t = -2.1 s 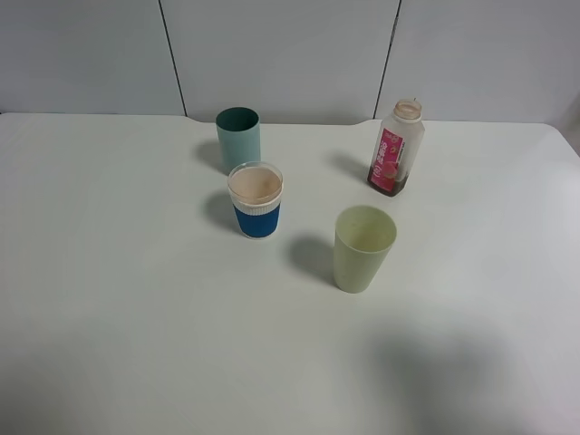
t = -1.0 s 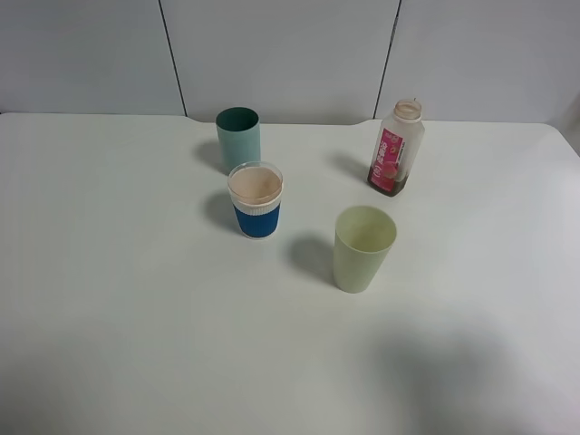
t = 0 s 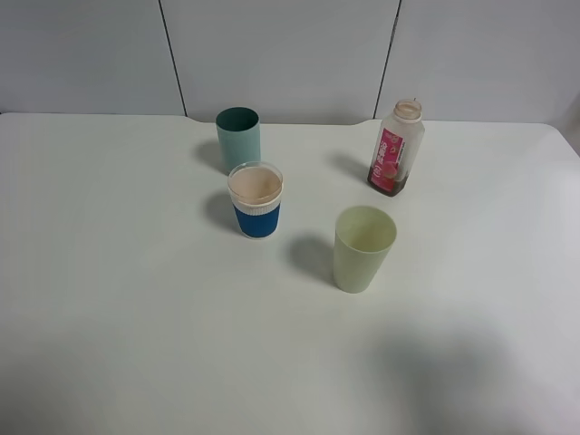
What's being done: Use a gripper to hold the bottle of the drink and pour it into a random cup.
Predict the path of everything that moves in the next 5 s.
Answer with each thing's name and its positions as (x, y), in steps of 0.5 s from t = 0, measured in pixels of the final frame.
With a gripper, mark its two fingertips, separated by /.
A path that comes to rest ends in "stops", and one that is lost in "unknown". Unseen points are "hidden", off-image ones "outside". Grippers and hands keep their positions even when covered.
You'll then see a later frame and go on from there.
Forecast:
black robot gripper: outside outside outside outside (507, 178)/(507, 169) (465, 180)/(465, 171) (420, 186)/(420, 178) (393, 179)/(398, 170) (378, 167)/(392, 154) (373, 167)/(390, 148) (380, 158)/(392, 147)

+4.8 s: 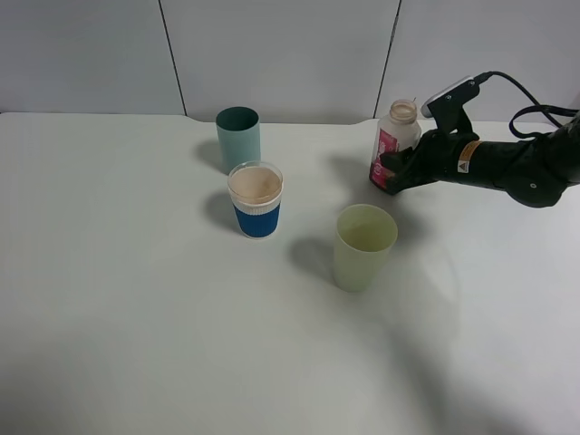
clear drink bottle with pink label: (395, 148) (396, 146) (393, 115) (372, 109) (364, 126) (360, 131) (359, 130) (357, 131) (352, 133) (349, 139) (350, 145)
black robot gripper: (380, 159)/(391, 147) (380, 157)/(392, 145) (377, 130)/(390, 118) (360, 126)/(374, 107) (357, 144)/(367, 114) (357, 149)/(364, 115) (360, 144)/(359, 113) (359, 143)/(350, 114) (358, 142)/(341, 117) (357, 139)/(334, 127) (358, 134)/(335, 134)

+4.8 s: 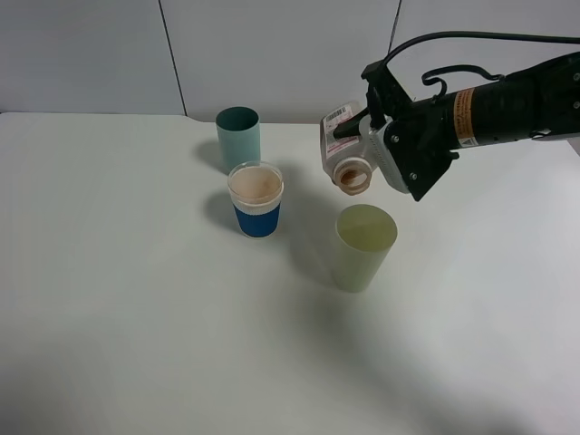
clear drink bottle with pink label: (348, 145) (353, 144) (357, 143) (354, 142) (348, 140) (346, 137) (343, 135) (339, 135) (335, 133) (332, 129) (329, 126)
black robot gripper: (357, 137)/(333, 134) (359, 132)/(337, 135) (361, 127)/(342, 135) (359, 125)/(340, 134) (352, 124)/(333, 133) (349, 121)/(330, 131) (346, 119)/(327, 129) (342, 117)/(322, 127) (338, 115)/(319, 126) (335, 111)/(316, 122) (331, 108)/(311, 119)

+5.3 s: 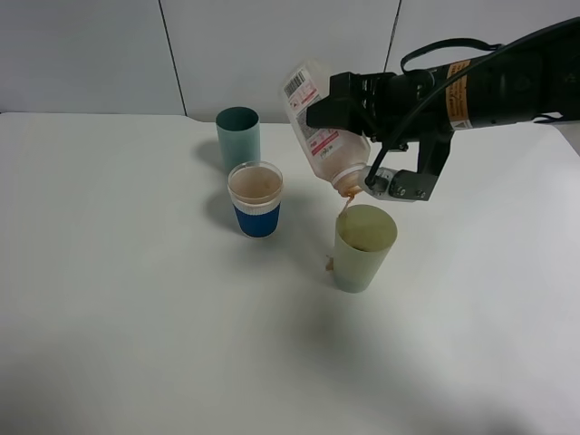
clear drink bottle with pink label: (325, 125) (326, 124) (329, 118) (339, 88) (363, 34) (373, 66) (382, 99) (390, 128) (387, 134) (384, 141) (382, 145)
black robot gripper: (327, 107)/(306, 119) (329, 106)/(307, 117) (334, 104)/(311, 107) (344, 97)/(329, 69) (344, 58)/(370, 17) (353, 89)/(374, 57) (361, 121)/(377, 97) (368, 149)/(379, 132) (365, 152)/(378, 137) (361, 155)/(376, 142) (357, 159)/(374, 144)

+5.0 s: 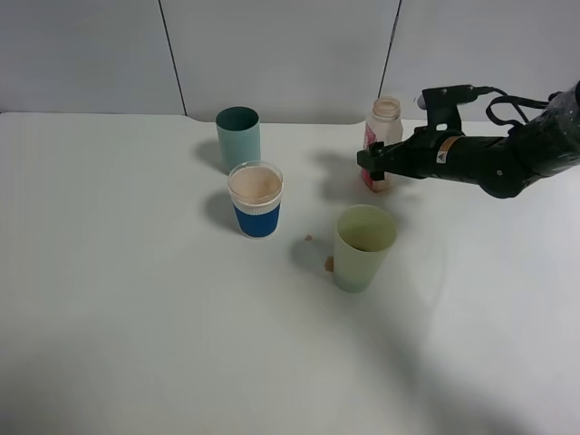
black robot gripper: (357, 159)/(374, 144) (357, 162)/(373, 142) (362, 154)/(376, 137) (396, 64)/(400, 55) outside outside outside outside outside outside outside

